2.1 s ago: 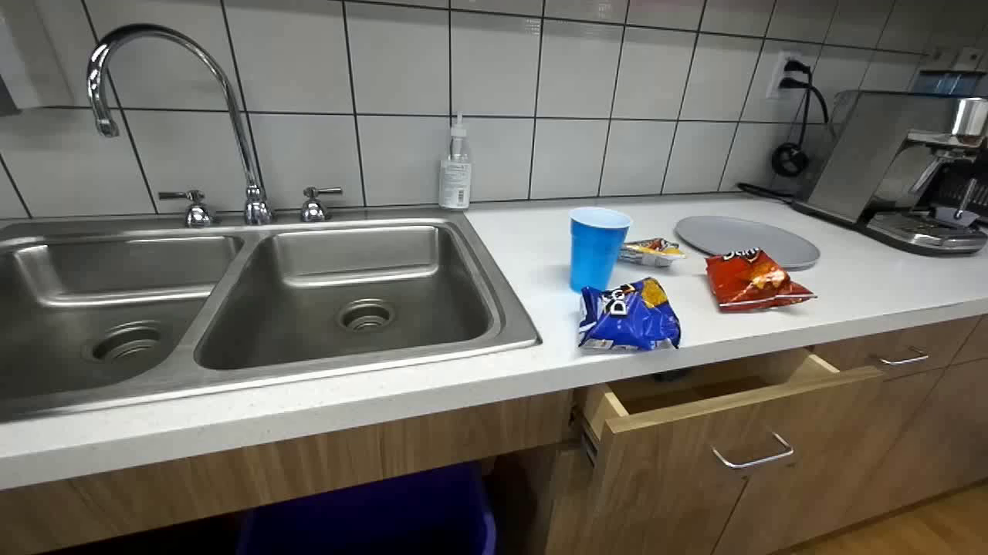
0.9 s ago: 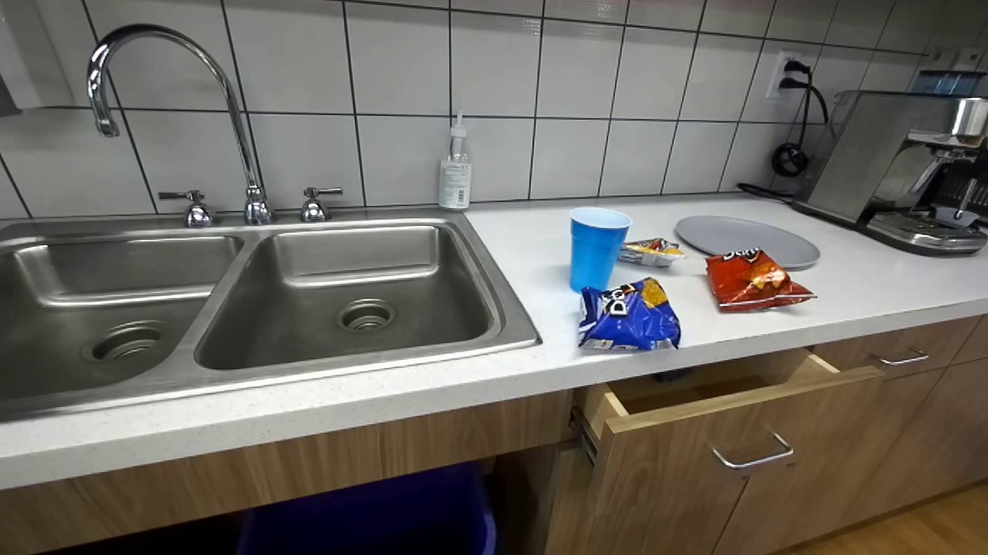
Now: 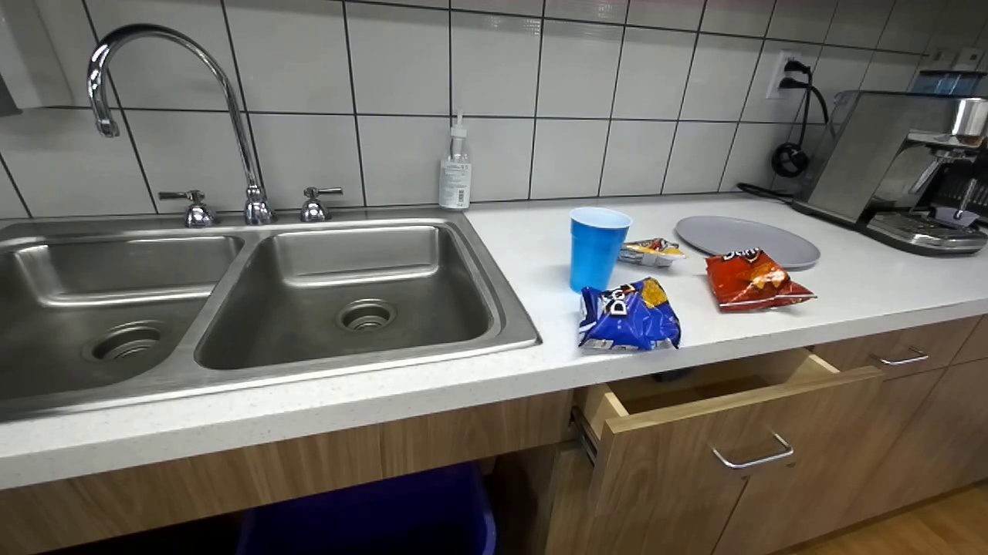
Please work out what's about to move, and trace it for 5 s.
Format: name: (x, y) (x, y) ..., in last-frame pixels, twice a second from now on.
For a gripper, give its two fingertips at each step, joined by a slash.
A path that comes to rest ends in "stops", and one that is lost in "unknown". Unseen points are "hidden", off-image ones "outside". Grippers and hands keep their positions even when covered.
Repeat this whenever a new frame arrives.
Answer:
gripper: outside (937, 302)/(899, 317) (865, 322)/(822, 336) (847, 329)/(802, 342) (847, 330)/(802, 343) (826, 346)/(782, 360) (800, 356)/(755, 368) (788, 365)/(743, 376) (777, 370)/(736, 383) (777, 373)/(739, 391) (780, 376)/(738, 391)

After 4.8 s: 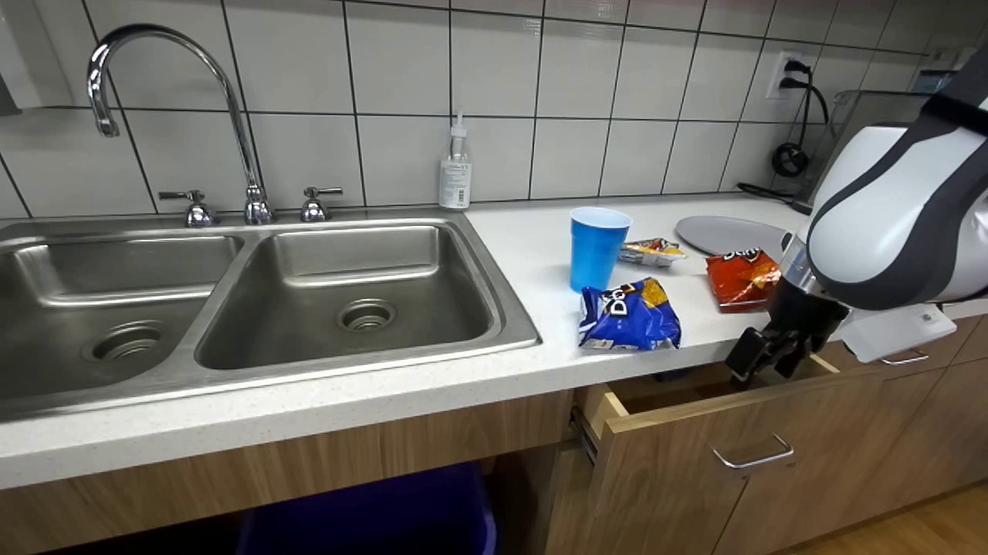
wooden drawer with metal handle: (716, 422) (716, 422) (722, 426) (731, 431) (748, 441) (767, 452) (779, 459) stops
dark grey cloth: (644, 348) (644, 348) (648, 353) (656, 360) (670, 377) (684, 392) (692, 400) stops
gripper: (778, 373)/(738, 390) (785, 378)/(741, 392) (798, 388)/(752, 401) (810, 397)/(763, 411) (838, 419)/(788, 433) (872, 448)/(819, 463) (882, 456)/(826, 470) (879, 420)/(820, 430) (888, 355)/(829, 361) (871, 300)/(813, 304) (837, 261)/(784, 265)

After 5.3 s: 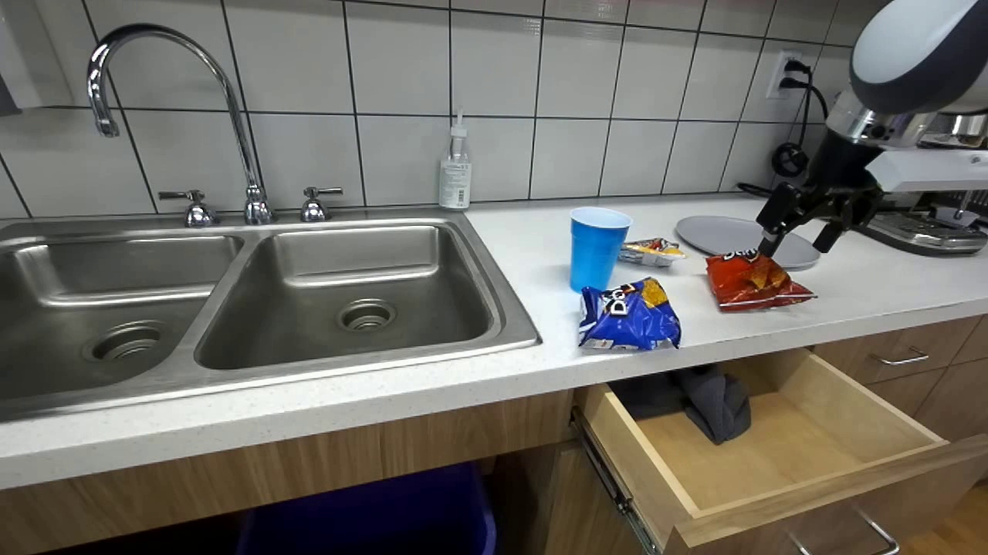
red Doritos bag: (753, 282) (753, 282) (753, 282) (753, 282) (753, 282) (754, 282) (760, 284) (768, 287) (780, 293) (804, 312) (824, 411)
gripper: (817, 249)/(768, 255) (786, 240)/(746, 249) (756, 246)/(722, 257) (743, 249)/(712, 261) (730, 247)/(699, 260) (727, 264)/(697, 277) (735, 266)/(706, 280) (746, 275)/(717, 291) (758, 283)/(727, 299) (785, 296)/(748, 311) (808, 306)/(766, 321)

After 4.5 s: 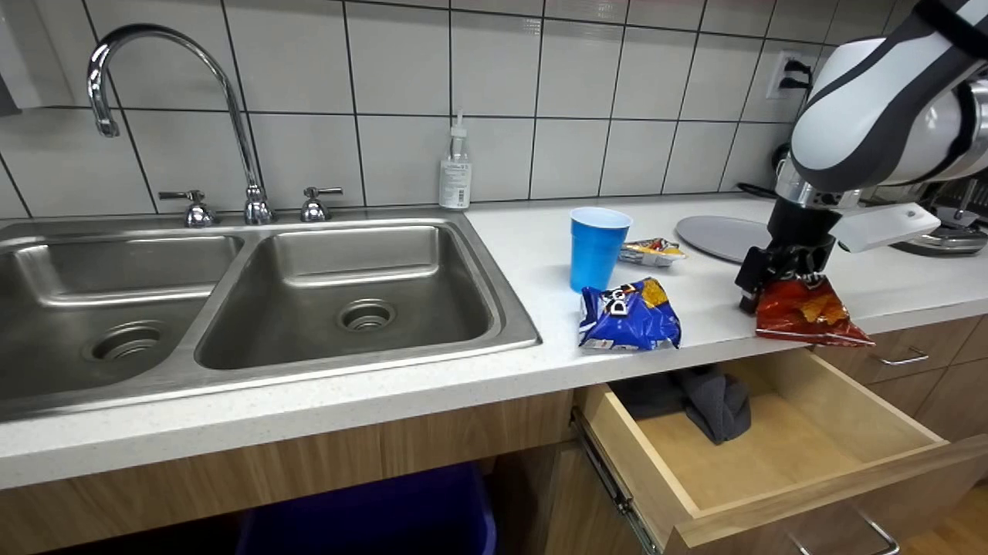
red Doritos bag: (806, 313) (825, 418) (825, 441) stops
gripper: (787, 297)/(750, 311) (810, 307)/(767, 321) (826, 308)/(780, 322) (826, 303)/(780, 316) (802, 284)/(762, 299) (759, 262)/(724, 274) (709, 261)/(675, 274) (656, 253)/(624, 268) (641, 253)/(608, 268) stops

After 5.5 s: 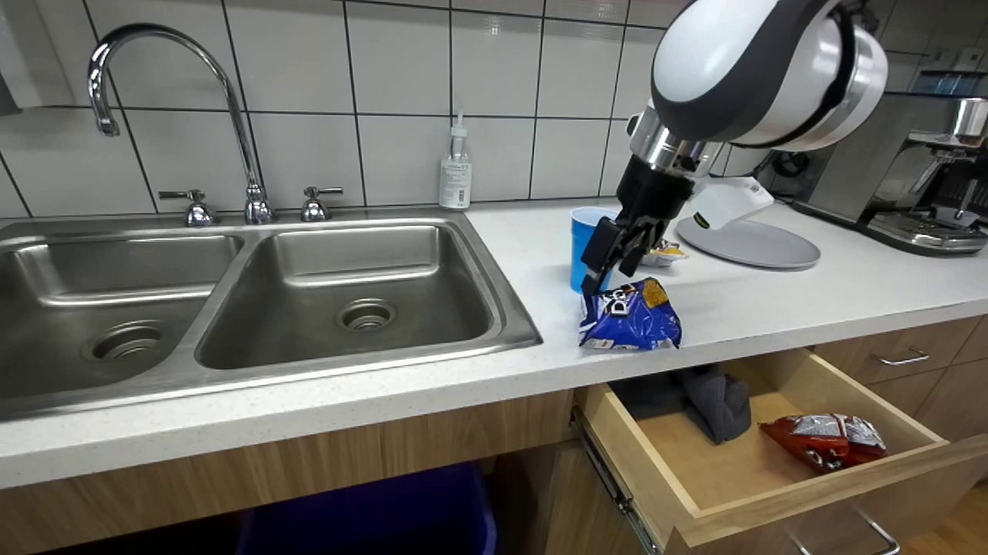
blue Doritos bag: (630, 316) (630, 316) (630, 316) (631, 316) (637, 316) (646, 318) (656, 321) (670, 328) (698, 418) (712, 470) (712, 470)
gripper: (622, 272)/(591, 290) (601, 279)/(571, 299) (598, 283)/(568, 305) (606, 286)/(580, 311) (622, 286)/(598, 312) (628, 292)/(605, 318) (635, 301)/(612, 327) (652, 301)/(630, 329) (696, 302)/(675, 333) (725, 287)/(704, 317) (737, 277)/(708, 303)

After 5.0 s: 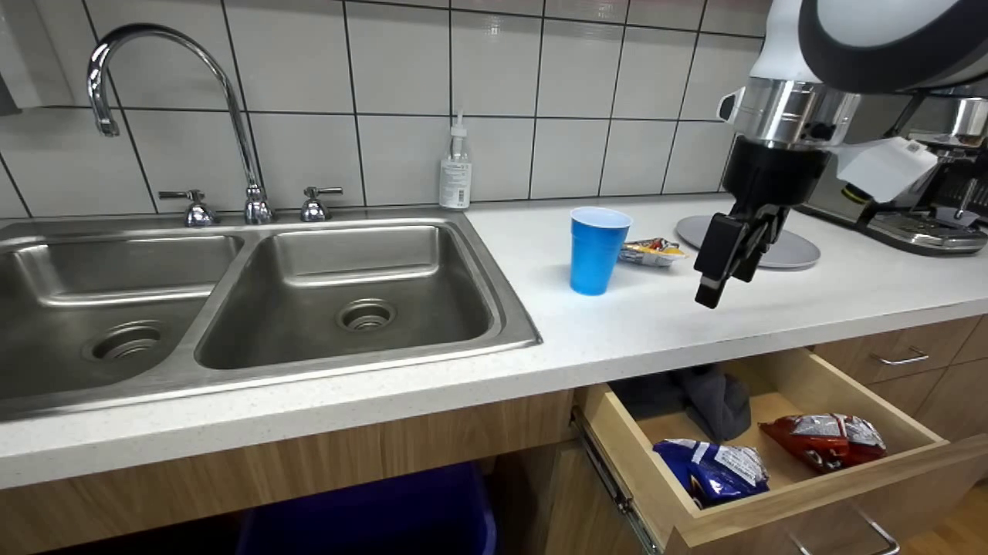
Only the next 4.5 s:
gripper: (737, 277)/(708, 303) (738, 251)/(698, 267) (726, 229)/(681, 240) (717, 222)/(670, 230) (706, 221)/(659, 226) (697, 221)/(651, 225) (682, 232)/(638, 236) (671, 239)/(629, 243) (669, 244)/(627, 249) (669, 249)/(628, 254)

